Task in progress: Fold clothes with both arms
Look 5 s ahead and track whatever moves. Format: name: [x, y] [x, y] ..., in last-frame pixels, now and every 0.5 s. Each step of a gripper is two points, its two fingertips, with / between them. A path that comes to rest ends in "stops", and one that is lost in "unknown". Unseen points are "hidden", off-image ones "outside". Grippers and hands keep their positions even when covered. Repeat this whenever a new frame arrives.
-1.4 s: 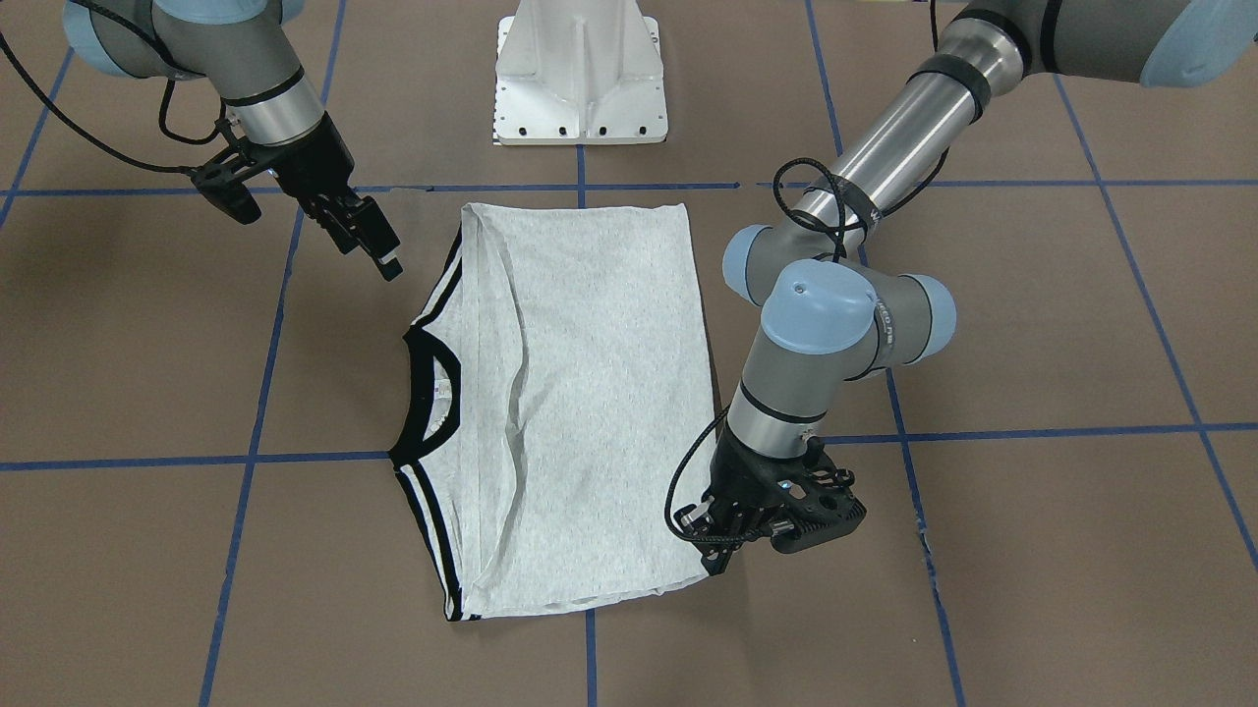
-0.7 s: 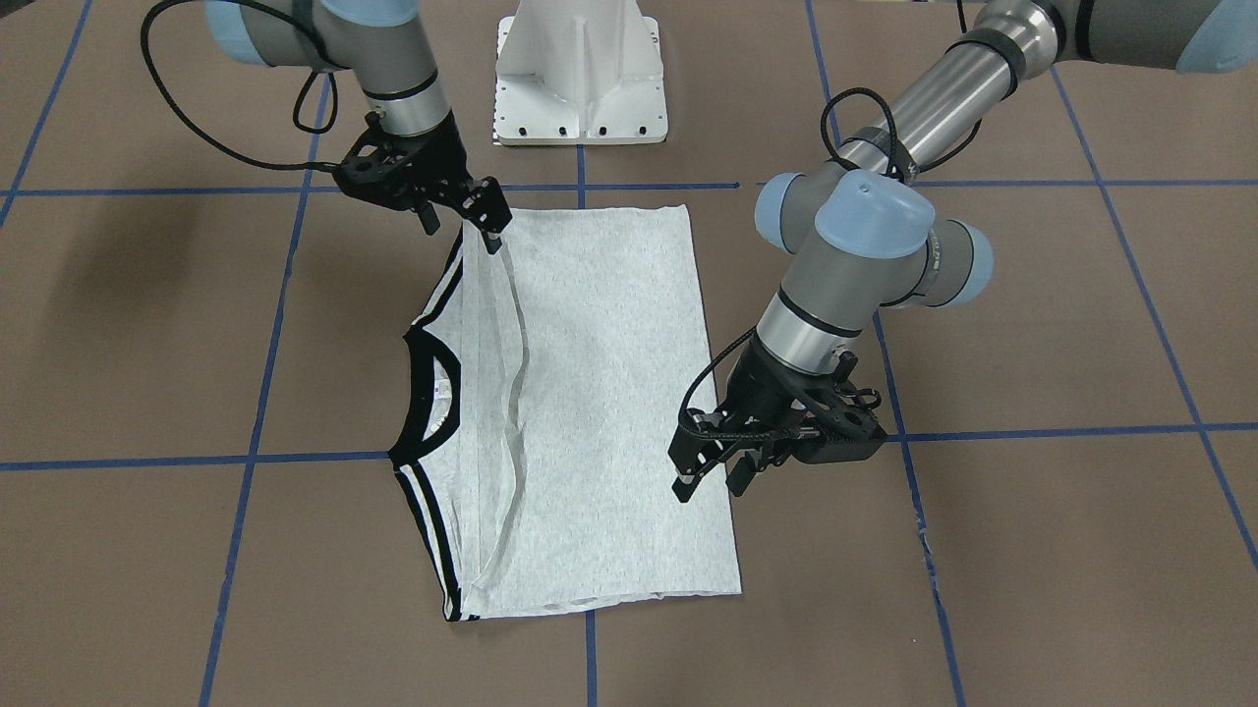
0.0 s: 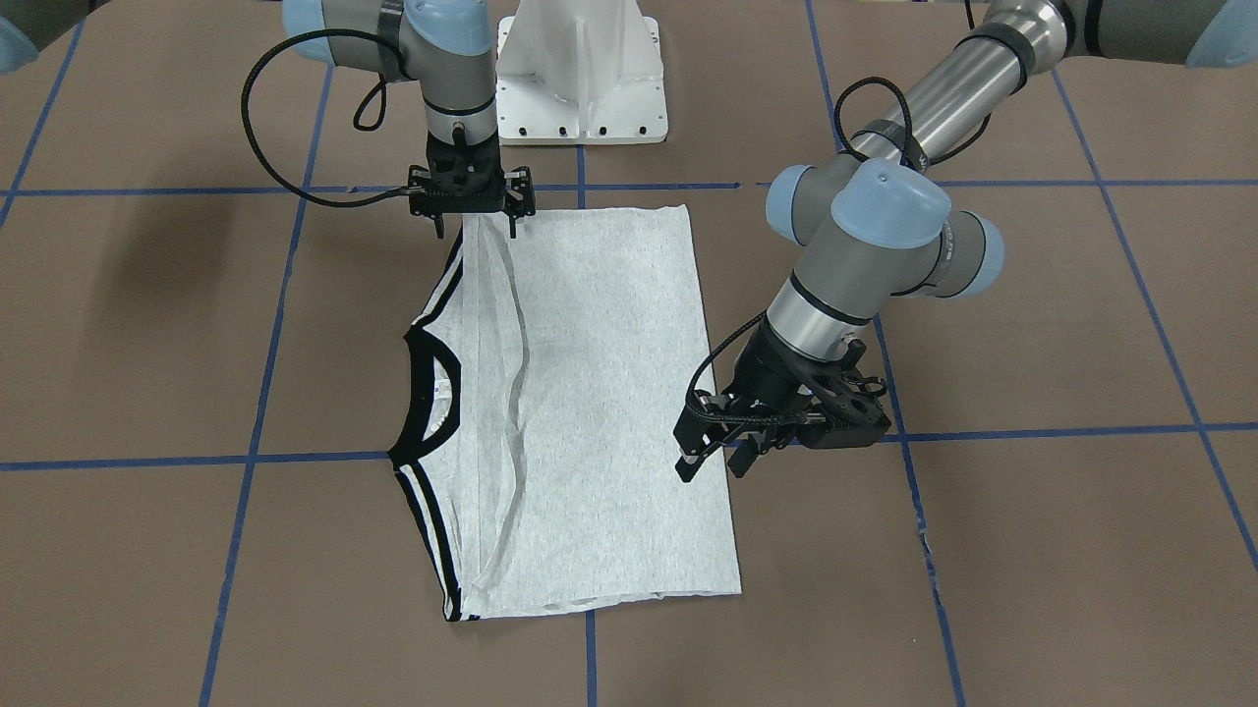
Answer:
robot's right gripper: [510, 236]/[444, 236] [467, 243]/[402, 244] [444, 219]/[378, 220] [487, 218]/[423, 210] [518, 241]/[472, 218] [518, 252]/[479, 227] [517, 244]/[478, 219] [509, 243]/[470, 218] [508, 243]/[470, 218] [500, 241]/[478, 227] [497, 232]/[490, 228]

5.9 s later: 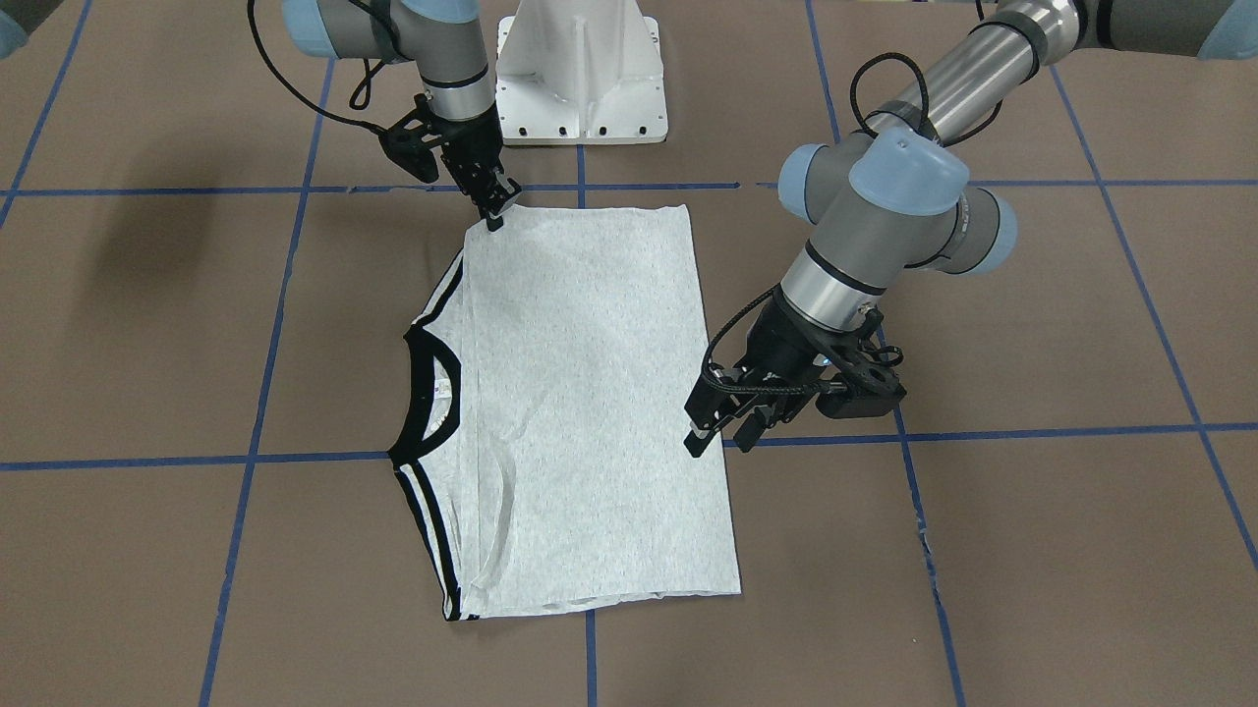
grey T-shirt with black trim: [570, 412] [566, 401] [564, 397] [564, 397] [564, 397] [564, 396] [563, 394] [563, 391] stops
robot's left gripper: [738, 449]/[691, 452] [741, 415]/[697, 416] [736, 402]/[694, 404] [735, 402]/[693, 403] [736, 402]/[694, 404] [736, 402]/[694, 404] [737, 399]/[695, 400] [738, 382]/[697, 383] [682, 280]/[649, 284] [682, 230]/[650, 241] [684, 200]/[652, 212]
robot's right gripper: [495, 229]/[491, 227] [493, 213]/[490, 210] [491, 220]/[473, 207] [494, 234]/[455, 203] [495, 237]/[456, 206] [496, 240]/[459, 211] [481, 233]/[477, 230] [487, 225]/[483, 222] [488, 215]/[485, 213] stops

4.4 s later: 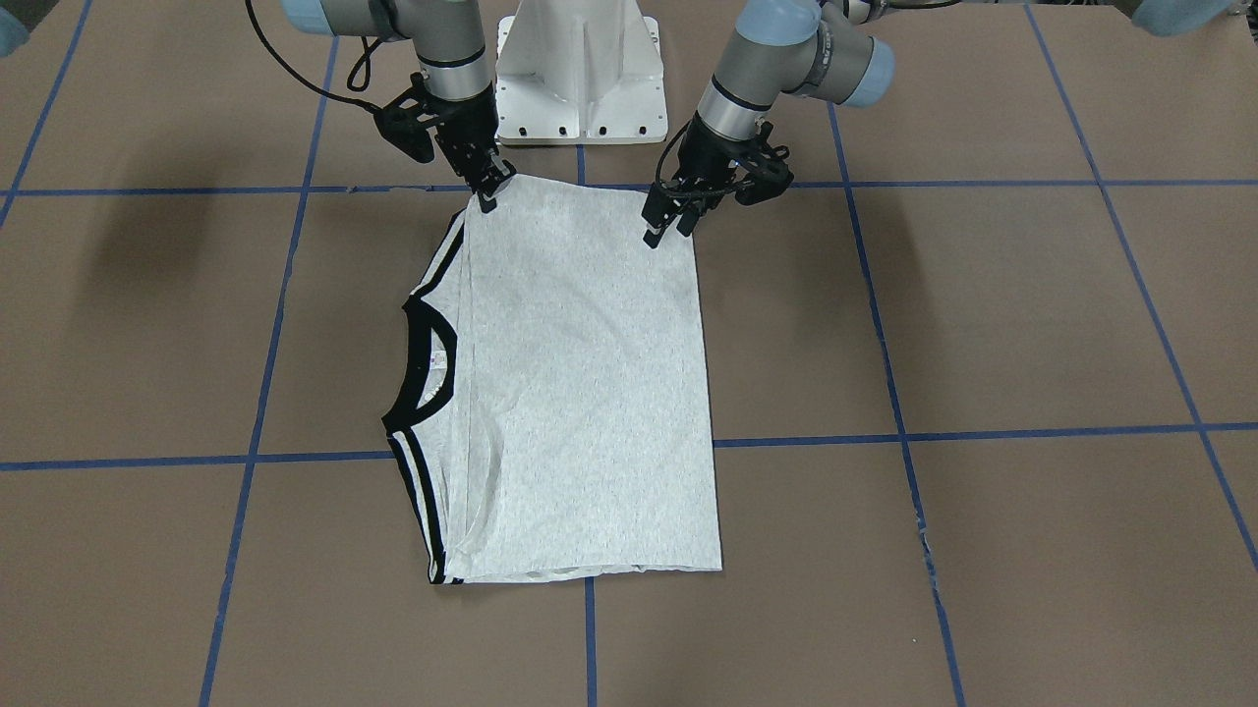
grey T-shirt with black trim: [560, 383] [560, 383] [560, 383] [561, 380] [562, 378] [566, 351] [572, 313] [578, 335] [581, 360] [583, 385] [583, 390]
robot's left gripper: [679, 234]/[648, 244] [684, 203]/[651, 215] [688, 193]/[657, 206] [681, 200]/[670, 206] [676, 182]/[674, 183] [665, 120]/[664, 120] [667, 107]/[666, 108] [691, 171]/[690, 171] [705, 258]/[703, 258] [713, 309]/[711, 310] [720, 345]/[718, 345]
robot's right gripper: [488, 212]/[485, 209] [488, 212]/[485, 209] [488, 212]/[484, 210] [488, 212]/[484, 210] [488, 210]/[484, 207] [488, 169]/[484, 167] [478, 168]/[474, 166] [476, 229]/[472, 226] [484, 294]/[479, 290] [495, 362]/[491, 359] [490, 379]/[486, 376]

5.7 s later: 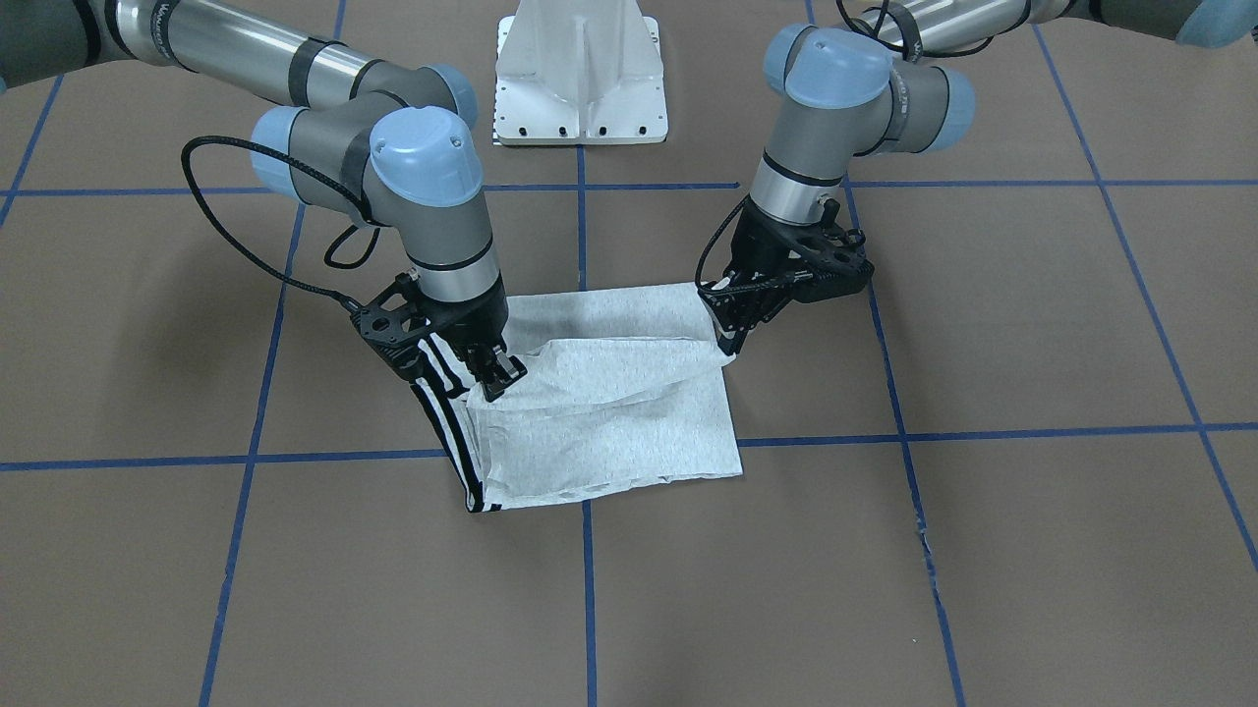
robot's left gripper: [727, 353]/[726, 353] [733, 367]/[728, 368] [771, 411]/[746, 417] [795, 427]/[768, 431] [872, 434]/[839, 433] [1102, 432]/[1056, 420] outside outside outside outside outside
robot's right gripper: [494, 397]/[490, 394] [497, 415]/[484, 402] [465, 465]/[412, 421] [430, 487]/[372, 442] [327, 459]/[259, 428] [72, 435]/outside outside outside outside outside outside

